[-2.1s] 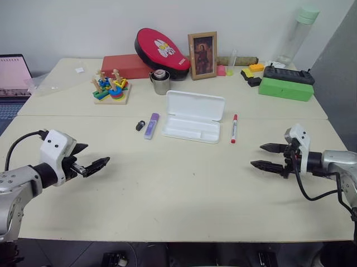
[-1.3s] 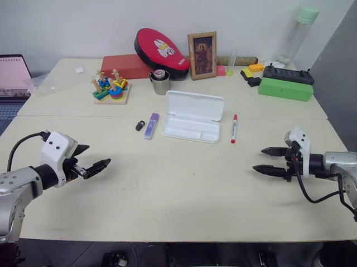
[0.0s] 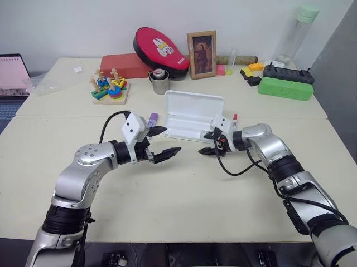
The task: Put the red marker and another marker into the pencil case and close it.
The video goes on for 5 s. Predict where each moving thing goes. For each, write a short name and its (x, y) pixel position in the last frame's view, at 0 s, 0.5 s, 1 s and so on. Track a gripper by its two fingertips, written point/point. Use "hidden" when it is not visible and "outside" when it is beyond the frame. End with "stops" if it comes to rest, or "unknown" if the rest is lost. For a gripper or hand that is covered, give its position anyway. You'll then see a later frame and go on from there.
white plastic pencil case: (194, 117) (195, 119) (184, 144) (183, 153) stops
red and white marker: (234, 129) (234, 129) (234, 129) (234, 129) (234, 129) (234, 129) (233, 128) (205, 133) (178, 138) (173, 154) (176, 157)
left gripper: (167, 129)/(181, 148) (171, 127)/(185, 145) (164, 139)/(178, 159) (164, 147)/(177, 169) (173, 130)/(189, 152) (185, 97)/(204, 117) (192, 93)/(210, 114) (168, 119)/(186, 138) (144, 145)/(162, 163) (132, 148)/(152, 164) (127, 141)/(149, 153)
right gripper: (203, 136)/(198, 151) (200, 141)/(199, 145) (197, 166)/(196, 170) (199, 163)/(197, 170) (216, 112)/(208, 131) (237, 127)/(222, 132) (234, 132)/(226, 134) (211, 135)/(206, 139) (189, 137)/(186, 145) (181, 145)/(178, 158) (180, 138)/(177, 160)

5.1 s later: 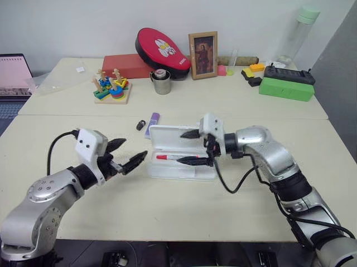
purple highlighter: (152, 126) (152, 126) (152, 126) (152, 126) (153, 125) (157, 122) (157, 120) (156, 120) (156, 121) (158, 121) (159, 122)
left gripper: (126, 140)/(148, 151) (124, 133)/(144, 142) (132, 130)/(150, 139) (141, 133)/(158, 141) (146, 133)/(158, 141) (150, 133)/(155, 136) (141, 125)/(149, 128) (146, 120)/(161, 123) (149, 121)/(165, 125) (151, 124)/(164, 128) (153, 126)/(163, 131)
right gripper: (180, 136)/(176, 160) (182, 111)/(174, 137) (185, 95)/(174, 117) (185, 94)/(175, 117) (186, 94)/(175, 116) (187, 93)/(175, 116) (188, 93)/(177, 116) (187, 93)/(176, 116) stops

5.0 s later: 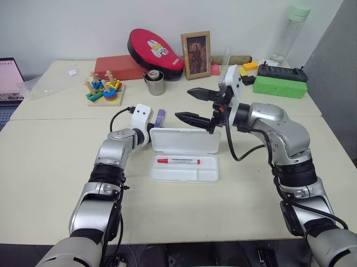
purple highlighter: (159, 122) (158, 113) (153, 94) (170, 148) (174, 164) (176, 169) (178, 172) stops
small black USB drive: hidden hidden (145, 125) (145, 125) (145, 125) (145, 125) (145, 125) (145, 125) (145, 125) (145, 125) (154, 114)
left gripper: (153, 126)/(163, 131) (151, 118)/(157, 122) (144, 99)/(154, 105) (160, 143)/(162, 155) (166, 158)/(166, 170) (168, 162)/(168, 174) (171, 164)/(170, 177) (177, 152)/(178, 174) (145, 109)/(161, 124) (128, 112)/(149, 118) (146, 113)/(161, 118)
right gripper: (187, 91)/(175, 114) (194, 89)/(182, 114) (208, 86)/(199, 114) (220, 111)/(214, 140) (217, 129)/(212, 157) (215, 133)/(209, 161) (213, 136)/(208, 163) (213, 136)/(208, 163) (213, 106)/(202, 131) (207, 87)/(193, 111) (212, 89)/(199, 115)

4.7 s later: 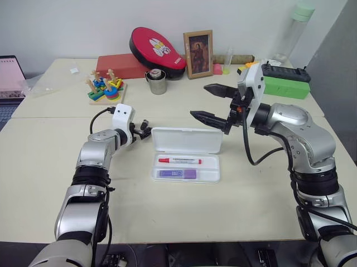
white plastic pencil case: (189, 155) (189, 155) (189, 155) (189, 155) (189, 155) (189, 155) (189, 155) (189, 155) (189, 155) (189, 155) (189, 164)
small black USB drive: (145, 125) (160, 107) (175, 88) (194, 107) (209, 158) (211, 168) (211, 170) (210, 176) stops
left gripper: (134, 125)/(153, 130) (154, 106)/(166, 111) (173, 87)/(180, 92) (195, 105)/(197, 110) (210, 156)/(210, 161) (212, 166)/(211, 171) (213, 167)/(213, 172) (216, 160)/(218, 179) (186, 110)/(204, 131) (137, 126)/(156, 144) (133, 134)/(151, 154)
right gripper: (204, 87)/(190, 112) (217, 91)/(205, 116) (231, 94)/(221, 121) (245, 105)/(237, 132) (240, 136)/(232, 163) (238, 142)/(229, 168) (238, 141)/(228, 167) (238, 142)/(228, 167) (214, 90)/(200, 108) (198, 109)/(194, 114) (191, 151)/(189, 154)

